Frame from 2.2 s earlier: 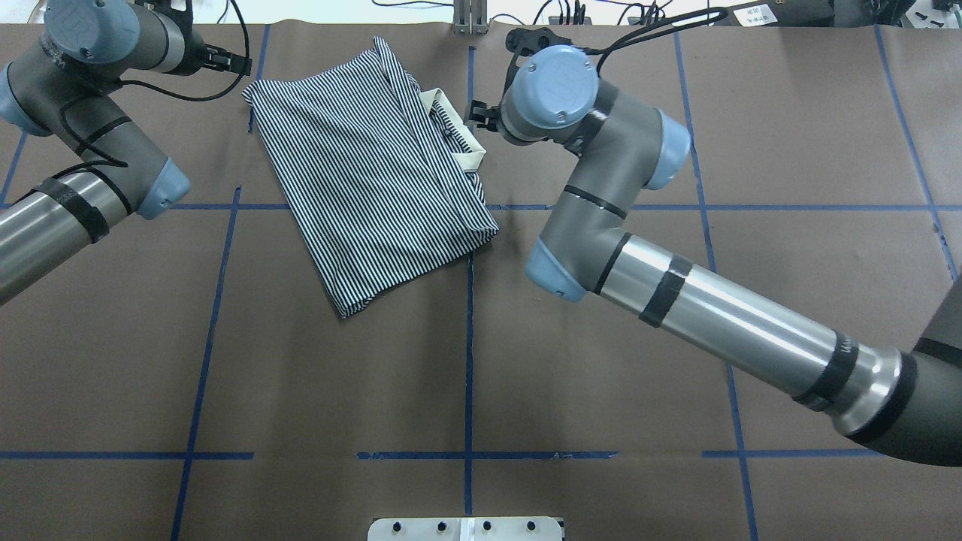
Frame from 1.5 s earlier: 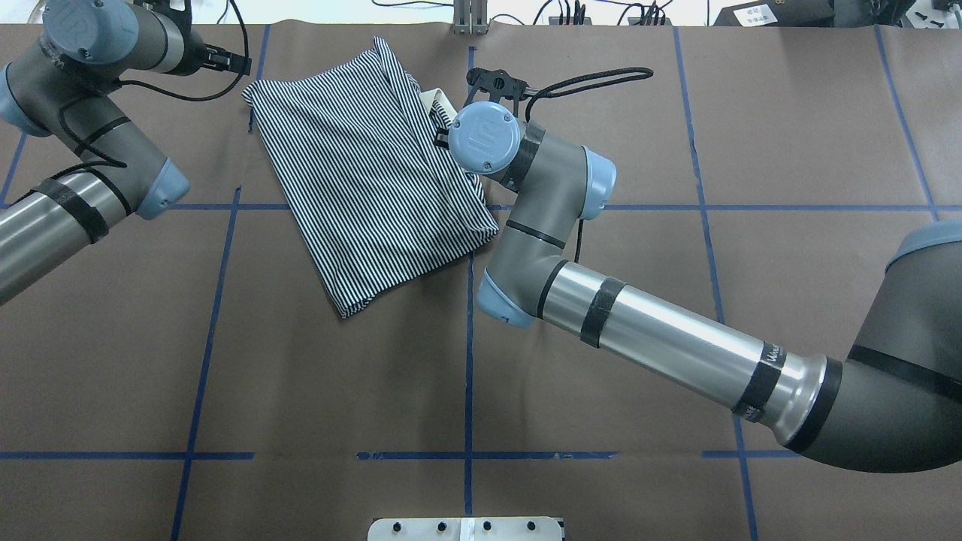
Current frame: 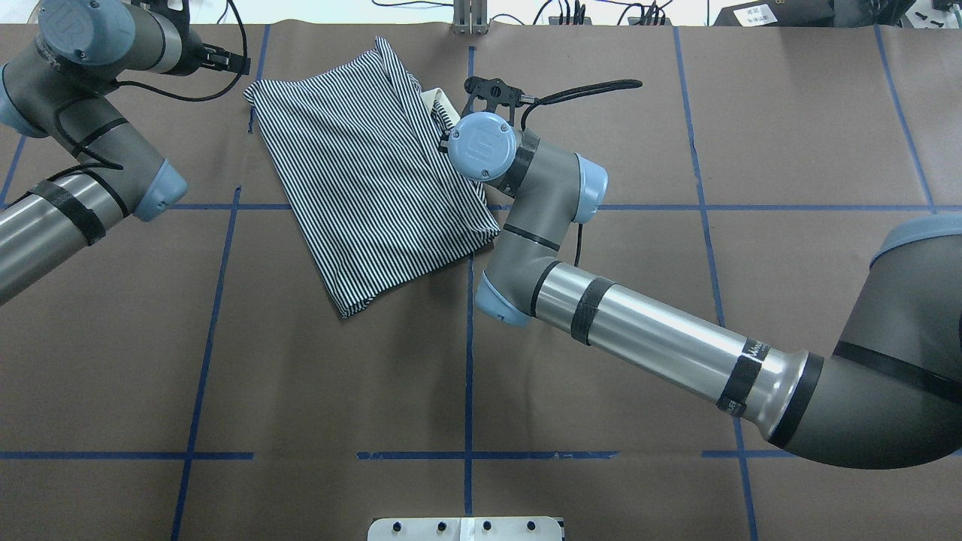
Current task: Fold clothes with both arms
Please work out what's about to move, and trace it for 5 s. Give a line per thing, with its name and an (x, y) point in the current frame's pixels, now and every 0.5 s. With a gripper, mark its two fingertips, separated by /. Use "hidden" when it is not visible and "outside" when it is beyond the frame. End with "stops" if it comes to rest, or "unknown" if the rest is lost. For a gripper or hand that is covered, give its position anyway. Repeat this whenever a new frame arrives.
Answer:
black and white striped shirt: (371, 174) (409, 187) (445, 202) (463, 215) (463, 215) (463, 215) (463, 215) (463, 215) (464, 215) (483, 231) (493, 240)
robot's right gripper: (476, 155)/(478, 155) (510, 168)/(512, 169) (555, 220)/(557, 221) (569, 236)/(572, 237) (544, 238)/(583, 241) (533, 280)/(588, 269) (523, 327)/(566, 298) (536, 320)/(548, 309) (546, 308)/(548, 306) (606, 318)/(608, 317) (594, 345)/(618, 333)

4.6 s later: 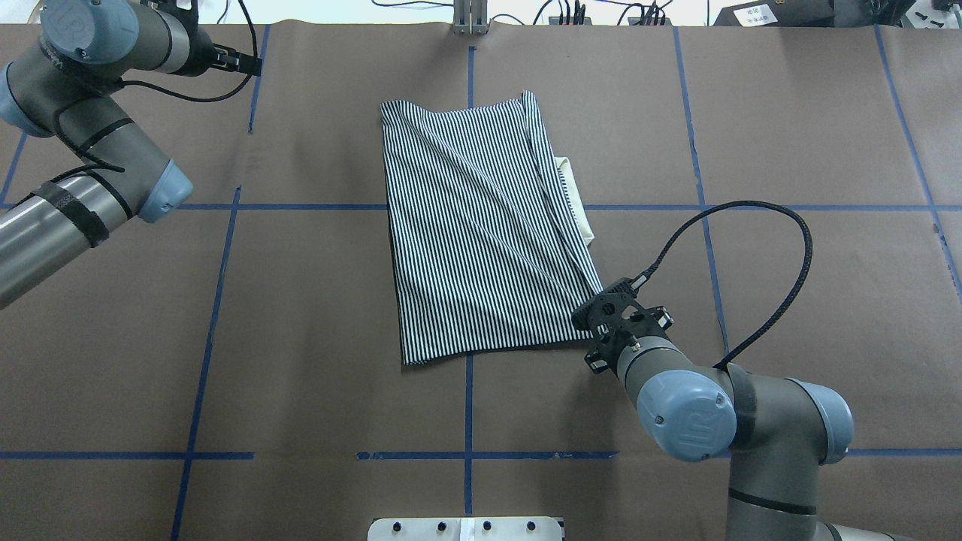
robot's left gripper: (206, 53)/(256, 67) (207, 53)/(257, 67) (219, 58)/(269, 71) (232, 70)/(284, 78) (237, 79)/(289, 86) (239, 83)/(290, 90) (241, 85)/(292, 91) (244, 86)/(295, 92) (247, 86)/(298, 93) (249, 83)/(300, 90) (255, 74)/(306, 82)
robot's right gripper: (610, 323)/(612, 322) (587, 341)/(615, 328) (553, 272)/(608, 251) (553, 246)/(606, 227) (564, 253)/(614, 229) (570, 267)/(619, 242) (574, 274)/(622, 248) (599, 259)/(646, 231) (643, 246)/(690, 217) (611, 212)/(662, 187) (555, 190)/(607, 171)

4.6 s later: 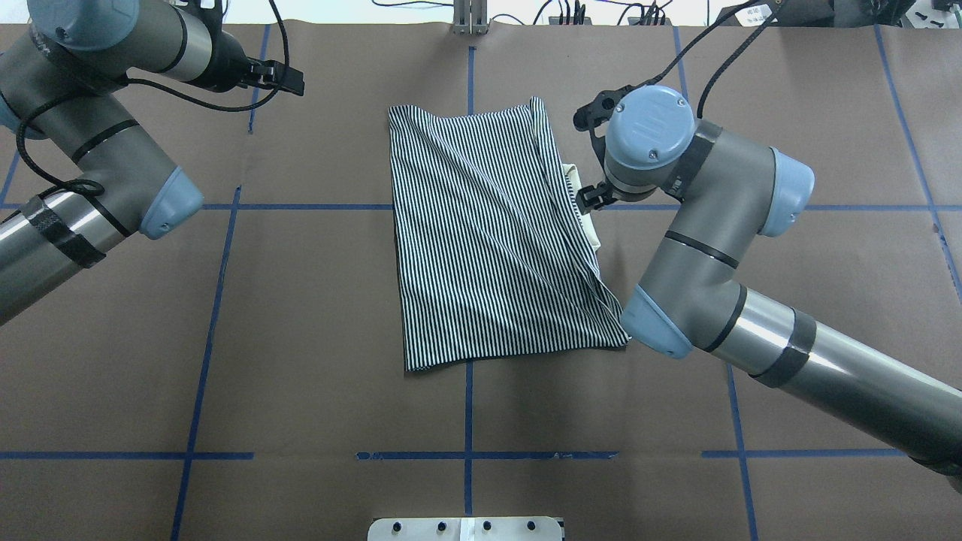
robot's left gripper: (250, 82)/(301, 89) (255, 72)/(307, 81) (258, 69)/(310, 79) (262, 71)/(313, 81) (263, 71)/(314, 81) (264, 73)/(315, 83) (271, 82)/(321, 92) (273, 85)/(323, 96) stops
robot's right gripper: (600, 206)/(652, 182) (553, 191)/(605, 172) (550, 225)/(598, 207) (566, 271)/(586, 262) (578, 279)/(593, 271) (587, 266)/(587, 266) (617, 258)/(617, 258) (626, 266)/(641, 259) (599, 216)/(650, 196) (571, 177)/(621, 159) (571, 180)/(620, 163)

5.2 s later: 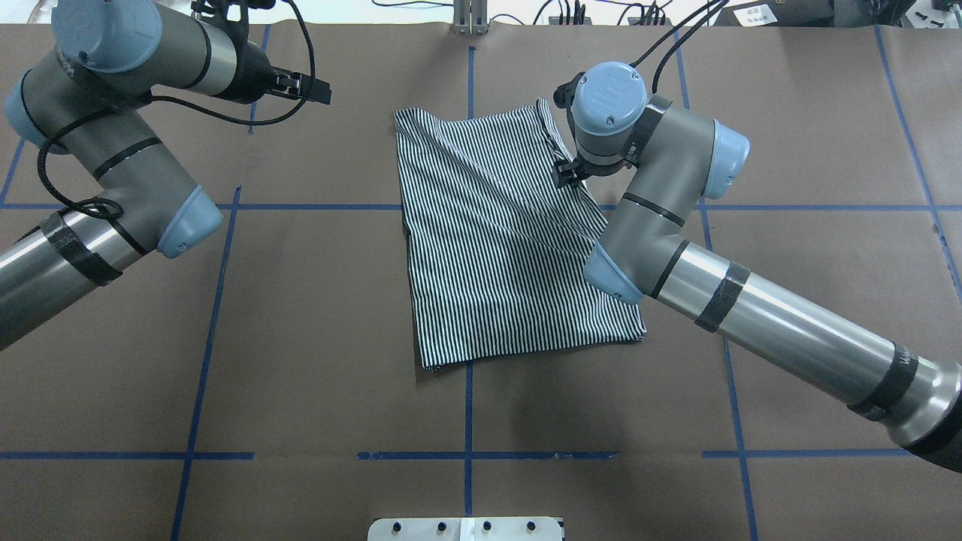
robot's left gripper: (277, 86)/(328, 97) (280, 89)/(330, 99) (298, 101)/(348, 110) (355, 191)/(406, 187) (389, 304)/(436, 290) (411, 348)/(434, 333) (413, 358)/(435, 344) (426, 358)/(445, 345) (433, 355)/(441, 350) (436, 352)/(437, 351) (435, 344)/(436, 343)
robot's right gripper: (575, 182)/(624, 164) (630, 172)/(678, 150) (639, 147)/(689, 129) (638, 149)/(690, 150) (664, 185)/(710, 205) (667, 189)/(711, 210) (668, 190)/(712, 211) (669, 191)/(713, 212) (670, 191)/(714, 212) (660, 196)/(702, 220) (617, 251)/(652, 277)

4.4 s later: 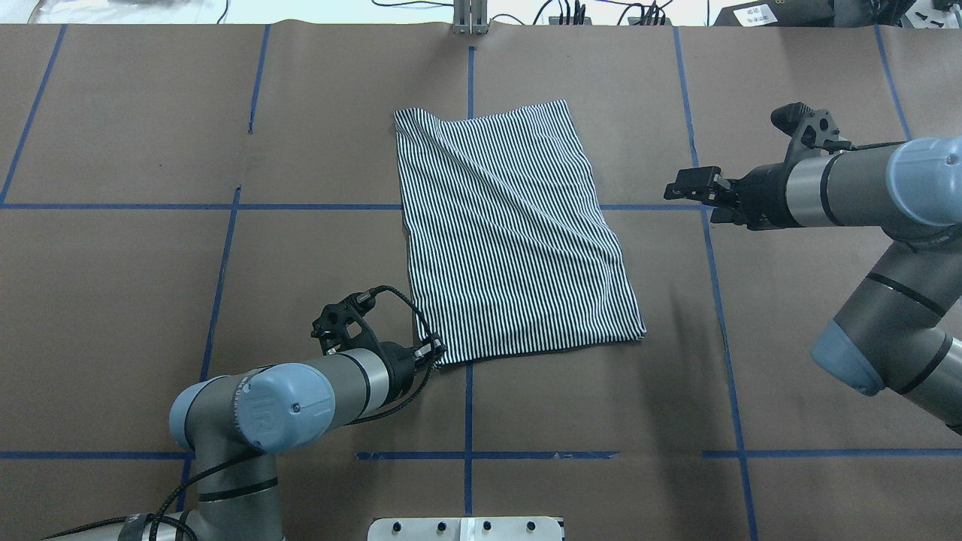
robot's left gripper: (436, 352)/(437, 352) (436, 346)/(437, 345) (431, 333)/(432, 332) (431, 328)/(432, 327) stops
robot's right gripper: (664, 194)/(707, 217) (623, 242)/(659, 269) (571, 281)/(609, 305) (571, 292)/(607, 311) (578, 294)/(608, 308) (564, 289)/(594, 303) (568, 293)/(598, 306) (569, 297)/(599, 310) (569, 299)/(596, 311) (572, 300)/(589, 308) (574, 301)/(581, 304)

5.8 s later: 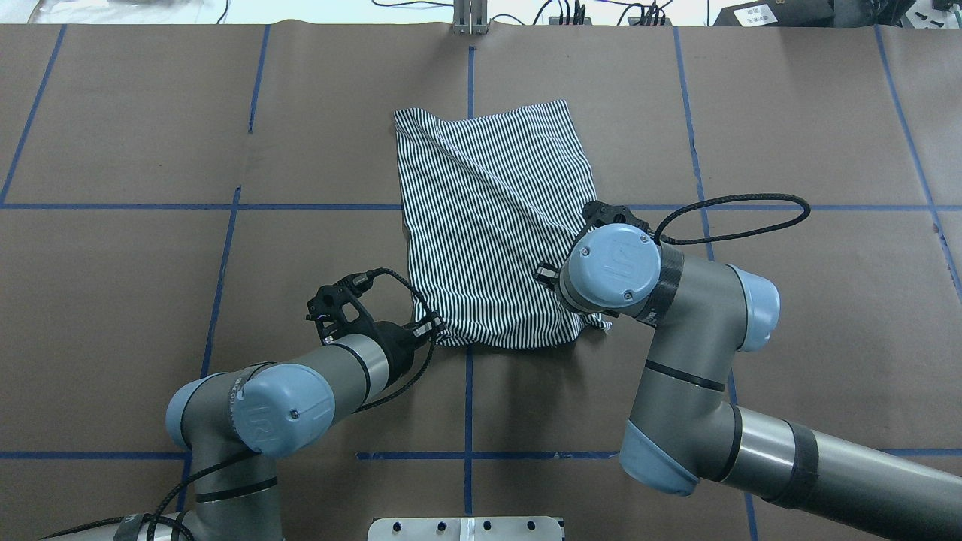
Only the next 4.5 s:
black and white striped shirt: (502, 231) (504, 259) (514, 307) (518, 301) (517, 296) (517, 291) (516, 278) stops
robot's left gripper: (435, 321)/(436, 321) (440, 320)/(442, 319) (408, 342)/(410, 342) (427, 291)/(429, 290) (437, 220)/(438, 219) (448, 202)/(449, 202) (443, 209)/(444, 208) (426, 214)/(441, 210) (341, 191)/(394, 191) (312, 176)/(368, 176)
robot's right gripper: (568, 295)/(571, 296) (566, 296)/(568, 297) (574, 331)/(577, 333) (577, 329)/(579, 331) (569, 311)/(571, 312) (570, 271)/(572, 272) (570, 233)/(572, 234) (566, 226)/(584, 234) (525, 215)/(579, 229) (494, 255)/(551, 256)

